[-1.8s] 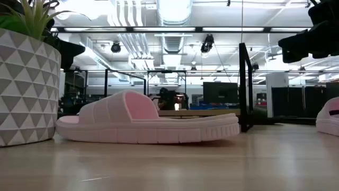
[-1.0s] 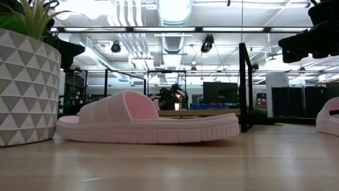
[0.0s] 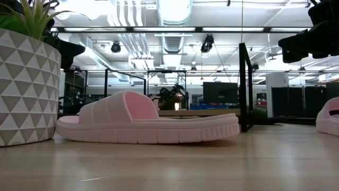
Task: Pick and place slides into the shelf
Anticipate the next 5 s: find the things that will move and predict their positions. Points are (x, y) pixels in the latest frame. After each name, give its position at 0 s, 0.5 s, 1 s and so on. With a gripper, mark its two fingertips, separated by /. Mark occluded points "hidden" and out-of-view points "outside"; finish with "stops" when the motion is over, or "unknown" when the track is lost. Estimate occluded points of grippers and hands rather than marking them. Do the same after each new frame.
robot's left gripper: (82, 54)/(82, 54) (82, 54)/(82, 54) (82, 54)/(82, 54) (82, 54)/(82, 54) (82, 53)/(82, 53) (83, 19)/(83, 19) (87, 18)/(82, 14) (90, 22)/(85, 18) (92, 24)/(87, 20) (92, 20)/(87, 16) (92, 21)/(87, 16)
robot's right gripper: (280, 42)/(280, 43) (280, 42)/(280, 43) (280, 43)/(280, 43) (280, 43)/(280, 43) (279, 23)/(279, 23) outside/(277, 2) outside outside/(279, 8) outside/(333, 34) outside outside

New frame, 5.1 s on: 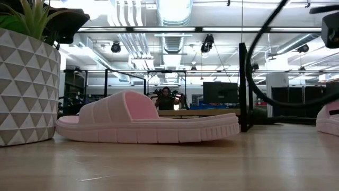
pink slide sandal: (337, 118) (337, 118) (336, 111) (336, 100) (335, 89) (296, 18) (248, 0) (233, 0) hidden hidden hidden
robot's left gripper: (92, 21)/(87, 17) (92, 21)/(87, 17) (92, 21)/(87, 17) (92, 21)/(87, 17) (92, 22)/(87, 17) (93, 23)/(88, 19) (93, 22)/(87, 17) (90, 17)/(82, 13) (86, 12)/(76, 7) outside outside
robot's right gripper: outside outside outside outside outside (294, 9)/(294, 9) outside outside outside outside outside

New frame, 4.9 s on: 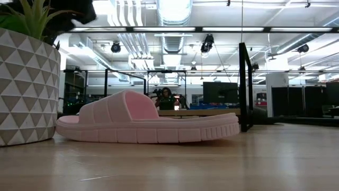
pink slide sandal: hidden hidden hidden hidden (177, 0) (180, 0) (170, 20) (173, 20) (179, 11) (182, 1) (183, 0)
robot's left gripper: outside outside outside outside outside outside (148, 19)/(148, 19) (155, 15)/(155, 16) (157, 4)/(157, 5) outside outside
robot's right gripper: outside outside outside outside outside outside outside outside outside (208, 7)/outside (209, 6)/(208, 4)

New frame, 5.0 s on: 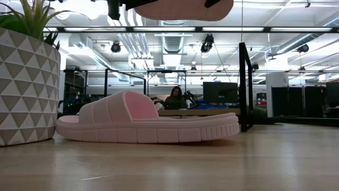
pink slide sandal: (183, 0) (200, 10) (196, 24) (187, 18) (185, 15) (182, 12) (181, 9) (182, 9) (187, 28) (196, 51) (205, 73)
robot's left gripper: outside outside outside outside outside outside/(164, 1) outside outside (178, 24)/(178, 24) (190, 45)/(190, 45) (198, 62)/(198, 62)
robot's right gripper: (209, 6)/(208, 4) (223, 14)/(222, 13) (220, 27)/(219, 25) (214, 23)/(212, 21) (205, 17)/(205, 15) (204, 15)/(203, 14) (205, 15)/(204, 13) (219, 0)/outside outside outside outside

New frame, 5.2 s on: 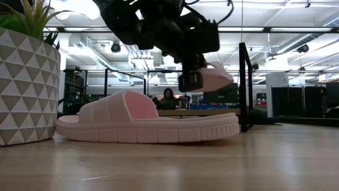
pink slide sandal: (209, 78) (212, 87) (220, 88) (221, 94) (221, 96) stops
robot's left gripper: (203, 66)/(203, 66) (206, 74)/(206, 74) (214, 74)/(214, 74) (216, 82)/(216, 82) (221, 82)/(222, 91) (222, 72)/(224, 91) (225, 71)/(224, 90) (206, 51)/(200, 60) (162, 14)/outside (136, 38)/(129, 17) (137, 54)/(145, 32)
robot's right gripper: outside outside outside outside outside outside outside outside outside/(240, 1) outside (253, 6)/(260, 5)

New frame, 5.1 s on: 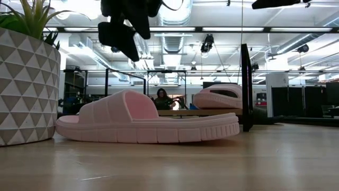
pink slide sandal: (146, 122) (146, 122) (146, 122) (147, 122) (151, 122) (156, 122) (158, 123) (162, 124) (171, 105) (167, 60) (181, 29)
robot's left gripper: (136, 58)/(147, 36) (108, 79)/(119, 65) (99, 98)/(112, 84) (95, 107)/(109, 85) (105, 104)/(119, 78) (112, 117)/(127, 89) (120, 115)/(131, 91) (128, 105)/(128, 104) (143, 69)/(143, 68) (141, 28)/(141, 28) (157, 14)/(157, 14)
robot's right gripper: (253, 6)/(260, 5) (254, 6)/(260, 5) (254, 8)/(260, 7) (254, 9)/(260, 7) (254, 9)/(260, 7) (254, 10)/(260, 8) (254, 10)/(260, 8) (254, 10)/(260, 8) (254, 10)/(260, 8) (254, 1)/(260, 1) outside

